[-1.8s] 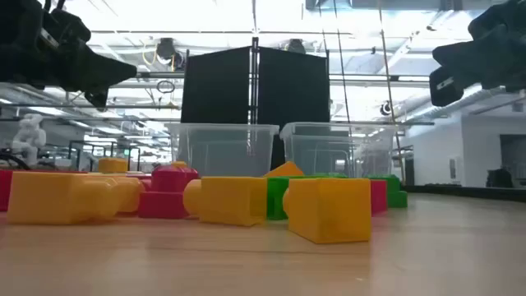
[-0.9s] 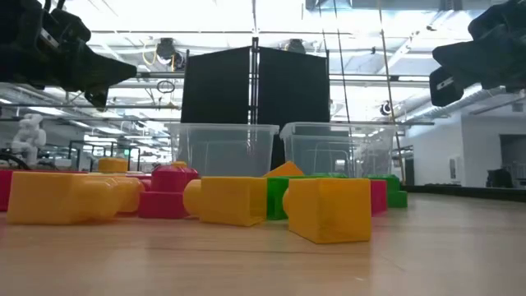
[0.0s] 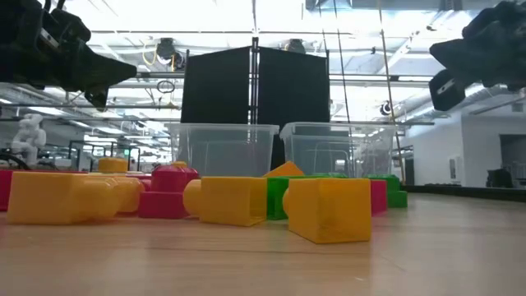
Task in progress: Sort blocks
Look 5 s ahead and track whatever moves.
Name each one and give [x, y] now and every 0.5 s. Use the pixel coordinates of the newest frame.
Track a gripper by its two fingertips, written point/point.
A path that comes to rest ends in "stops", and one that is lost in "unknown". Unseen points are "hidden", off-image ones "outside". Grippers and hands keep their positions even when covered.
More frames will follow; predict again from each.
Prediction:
robot's left gripper: [137, 75]/[137, 75] [138, 54]/[138, 54] [136, 26]/[136, 26] outside outside [190, 15]/[190, 15] [196, 30]/[196, 30] [182, 93]/[185, 83] [145, 129]/[139, 128] [116, 154]/[102, 157] [114, 160]/[96, 163]
robot's right gripper: [432, 48]/[431, 49] [424, 37]/[423, 39] outside outside outside outside outside outside outside outside/[427, 5] outside/[427, 5]

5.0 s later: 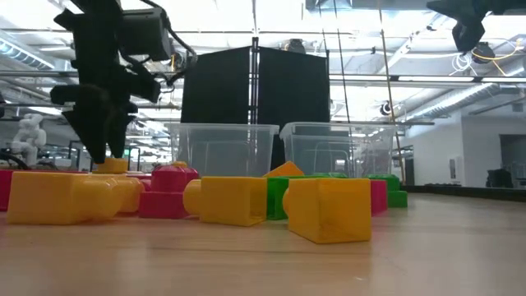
yellow block: [120, 180] [127, 180] [145, 180] [152, 166] [159, 151] [202, 85] [213, 88] [214, 119] [212, 152] [206, 164] [198, 170]
robot's left gripper: [114, 160]/[96, 163] [129, 163]/[112, 168] [141, 181]/[122, 188] [151, 177]/[135, 185] [152, 157]/[145, 162] [198, 73]/[209, 69] [201, 99]/[215, 98] [202, 128]/[215, 130] [203, 126]/[217, 130] [218, 84]/[232, 83] [193, 57]/[206, 41]

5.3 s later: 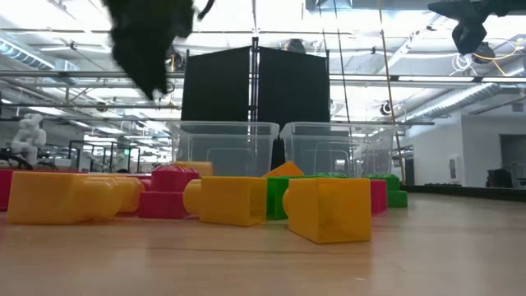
long green block: hidden hidden hidden hidden [160, 121] [225, 52] hidden hidden hidden hidden hidden
robot's left gripper: [145, 108]/[155, 102] [123, 153]/[130, 149] [113, 190]/[119, 197] [114, 199]/[116, 201] [161, 129]/[162, 129] outside outside outside outside outside outside
robot's right gripper: outside/[429, 7] outside/[430, 5] outside/[430, 5] outside/[430, 8] outside/[430, 10] outside/[430, 12] [440, 6]/[432, 23] [440, 5]/[432, 23] [440, 7]/[432, 25] [441, 14]/[434, 32] [441, 14]/[434, 31]

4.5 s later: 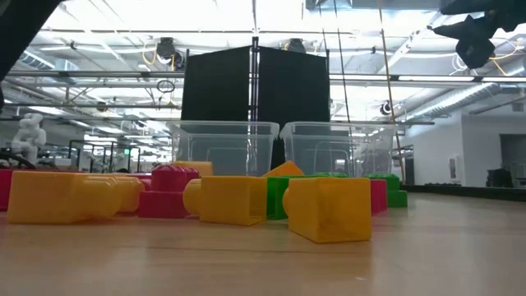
small red block: hidden hidden hidden hidden hidden hidden hidden hidden hidden [336, 163] [334, 108]
red block: [368, 197] [368, 197] [368, 197] [368, 197] [368, 197] [368, 197] [368, 197] [368, 197] [368, 197] [384, 197] [387, 197]
green block: [386, 192] [386, 192] [386, 192] [386, 192] [386, 192] [386, 192] [386, 192] [386, 192] [386, 192] [398, 195] [404, 196]
robot's left gripper: outside outside outside outside [334, 24]/[352, 15] [338, 114]/[353, 110] [314, 158]/[332, 159] [300, 171]/[317, 175] [291, 193]/[303, 196] [319, 169]/[319, 169] [317, 102]/[318, 102]
robot's right gripper: [441, 14]/[434, 32] [441, 14]/[434, 31] [442, 14]/[434, 31] [441, 14]/[434, 31] [442, 19]/[435, 36] [442, 19]/[436, 36] [444, 24]/[437, 41] stops

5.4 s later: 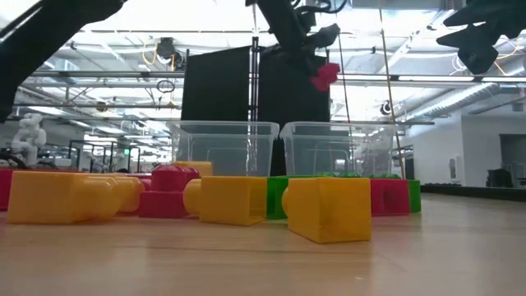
small red block: [325, 76] [322, 101] [322, 120] hidden hidden hidden hidden hidden hidden [324, 166] hidden
robot's left gripper: [315, 75]/[315, 75] [312, 101]/[312, 101] [311, 123]/[311, 123] [315, 123]/[317, 123] [318, 84]/[327, 81] outside outside outside outside outside outside
robot's right gripper: [444, 26]/[437, 42] [444, 26]/[437, 42] [444, 26]/[437, 42] [444, 26]/[437, 42] [425, 48]/[425, 60] [392, 107]/[392, 107] [382, 142]/[382, 142] [365, 160]/[365, 160] [354, 172]/[354, 172] [340, 184]/[340, 184] [307, 138]/[307, 138]

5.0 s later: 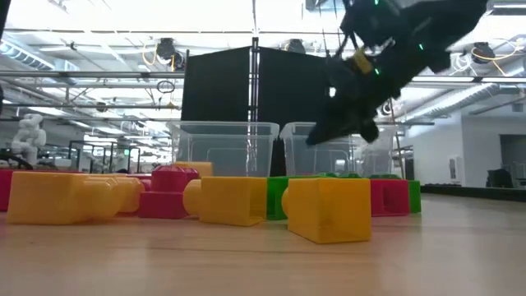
robot's left gripper: outside outside [261, 19]/[265, 16] [306, 119]/[310, 121] [311, 148]/[313, 152] [308, 150]/[310, 156] [302, 174]/[301, 182] [299, 189]/[299, 193] [303, 165]/[303, 166] [265, 157]/[263, 158] [275, 167]/[261, 175]
robot's right gripper: [307, 138]/[307, 138] [321, 98]/[321, 98] outside outside outside outside outside outside outside outside outside

